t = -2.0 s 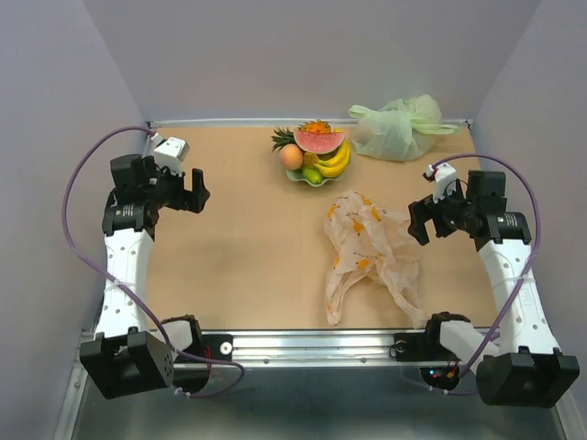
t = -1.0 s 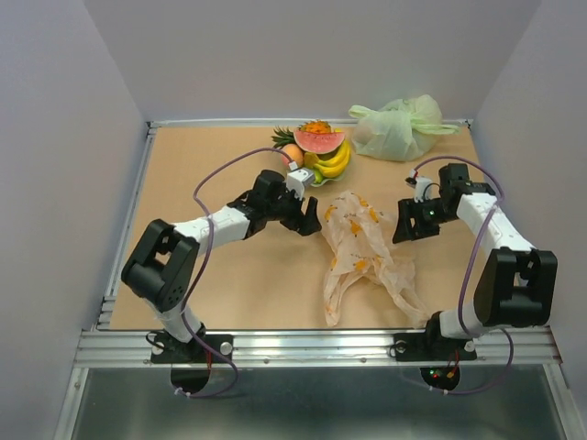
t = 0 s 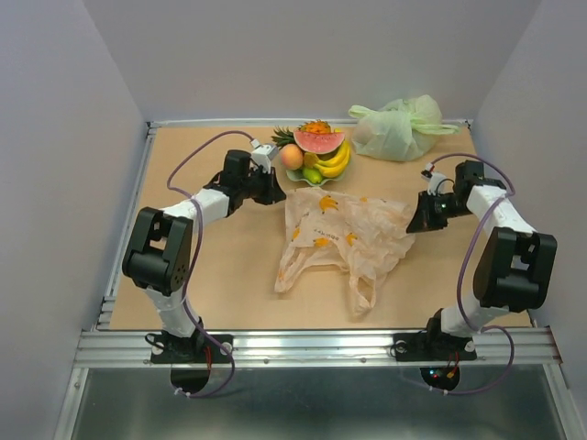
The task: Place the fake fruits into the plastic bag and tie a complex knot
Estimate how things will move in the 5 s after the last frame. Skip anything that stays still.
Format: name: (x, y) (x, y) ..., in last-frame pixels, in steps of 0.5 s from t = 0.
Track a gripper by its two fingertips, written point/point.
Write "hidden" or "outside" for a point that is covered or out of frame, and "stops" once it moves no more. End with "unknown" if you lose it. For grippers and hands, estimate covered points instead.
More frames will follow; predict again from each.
pale orange plastic bag: (345, 236) (348, 225) (347, 226) (348, 224) (351, 219) (354, 214) (356, 211) (364, 211) (373, 211) (387, 211) (383, 204)
robot's left gripper: (284, 196)/(284, 196) (272, 188)/(293, 198) (272, 237)/(293, 245) (288, 242)/(304, 249) (280, 233)/(280, 233) (297, 206)/(297, 206) (306, 208)/(306, 208) (308, 196)/(308, 196) (316, 145)/(329, 157) (252, 120)/(276, 131) (267, 135)/(284, 156)
robot's right gripper: (409, 231)/(409, 231) (411, 201)/(435, 194) (358, 260)/(374, 241) (351, 264)/(367, 249) (380, 238)/(380, 238) (365, 225)/(386, 203) (353, 232)/(370, 208) (370, 224)/(370, 224) (383, 210)/(383, 210) (392, 204)/(392, 204) (395, 198)/(395, 198)

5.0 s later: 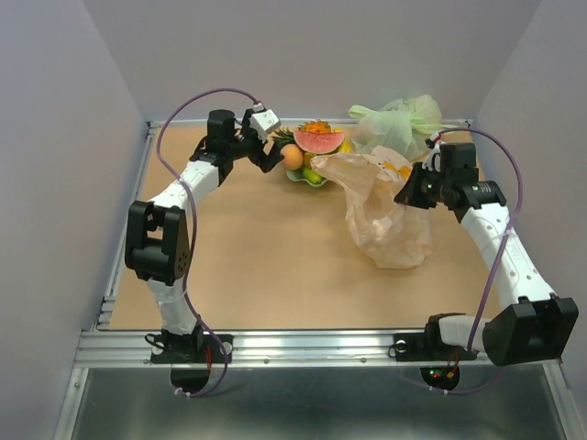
peach: (291, 157) (291, 157) (291, 157) (291, 157) (291, 157) (289, 157) (282, 159) (279, 166) (279, 166) (282, 165) (277, 171)
watermelon slice: (319, 142) (319, 142) (319, 142) (319, 142) (319, 142) (317, 142) (311, 143) stops
small pineapple: (305, 135) (305, 135) (305, 135) (305, 135) (305, 135) (303, 135) (295, 137) (290, 140) stops
robot's left gripper: (267, 135)/(284, 156) (276, 139)/(286, 165) (282, 147)/(290, 172) (288, 144)/(296, 168) (289, 146)/(296, 167) (287, 146)/(294, 167) (277, 147)/(284, 169) (278, 155)/(282, 178) stops

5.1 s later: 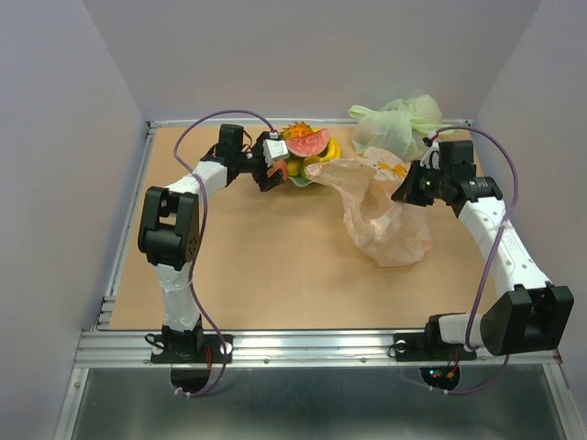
peach: (276, 171) (258, 204) (244, 244) (268, 259) (290, 276) (301, 276) (300, 263) (300, 250) (311, 246) stops
robot's left gripper: (277, 157)/(285, 182) (275, 166)/(280, 183) (242, 170)/(250, 193) (232, 223)/(233, 248) (258, 234)/(257, 263) (300, 253)/(290, 284) (315, 254)/(305, 283) (303, 223)/(297, 253) (308, 228)/(299, 257) (315, 232)/(305, 259) (318, 237)/(309, 260)

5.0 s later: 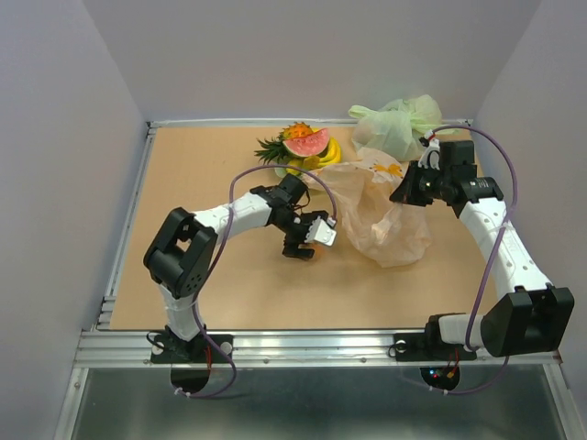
pale orange plastic bag: (380, 204) (373, 215) (366, 222) (369, 218) (372, 214) stops
peach: (313, 247) (343, 206) (360, 216) (362, 228) (366, 227) stops
watermelon slice: (307, 144) (307, 144) (307, 144) (307, 144) (307, 144) (307, 144) (307, 144) (308, 144) (308, 142) (310, 138) (295, 132)
robot's left gripper: (318, 237)/(309, 260) (344, 188)/(341, 217) (359, 186)/(363, 215) (307, 129)/(322, 151) (285, 134)/(300, 135) (276, 144)/(293, 142) (281, 145)/(295, 143) (286, 144)/(295, 143) (288, 143)/(294, 142) (290, 136)/(294, 135) (269, 134)/(274, 136)

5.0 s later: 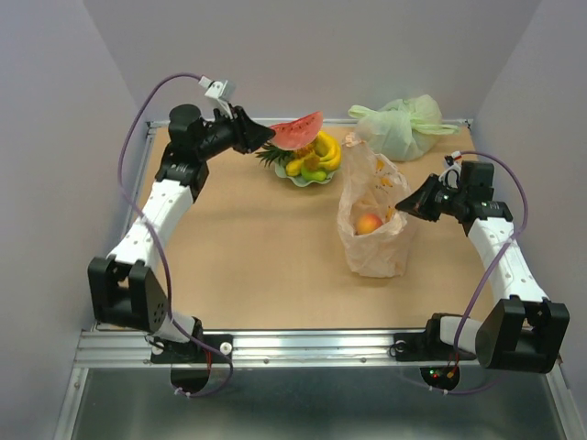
watermelon slice: (295, 132) (332, 216) (357, 190) (361, 217) (358, 234) stops
banana bunch: (326, 151) (324, 150) (324, 150) (324, 150) (324, 150) (324, 150) (324, 150) (324, 148) (327, 138) (333, 134) (340, 142)
robot's left gripper: (270, 130)/(275, 132) (305, 201)/(309, 205) (341, 172)/(347, 175) (333, 171)/(347, 187) (298, 131)/(306, 152) (313, 146)/(315, 170) (317, 149)/(318, 169) (320, 158)/(320, 165) (323, 160)/(323, 164) (323, 145)/(323, 150) (291, 126)/(292, 132)

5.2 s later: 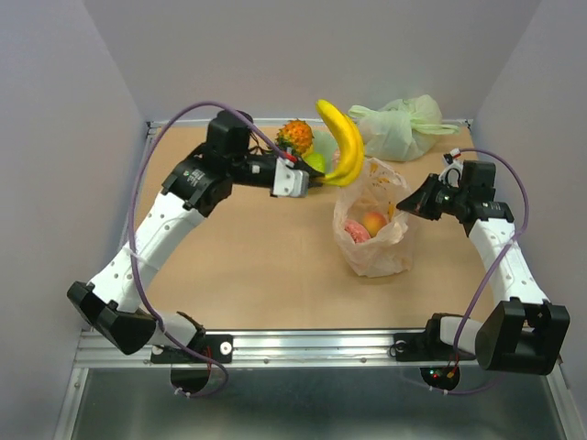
banana bunch: (343, 146) (371, 203) (375, 208) stops
small pineapple: (291, 141) (291, 141) (291, 142) (291, 143) (292, 143) (292, 143) (292, 143) (293, 141) (295, 124) (312, 126) (356, 173)
robot's left gripper: (323, 175)/(322, 181) (352, 227)/(349, 232) (369, 211)/(366, 217) (358, 176)/(356, 208) (281, 92)/(301, 114) (276, 133)/(293, 151) (275, 140)/(292, 158) (274, 147)/(283, 155) (282, 140)/(282, 140) (281, 127)/(281, 127) (333, 189)/(333, 189)

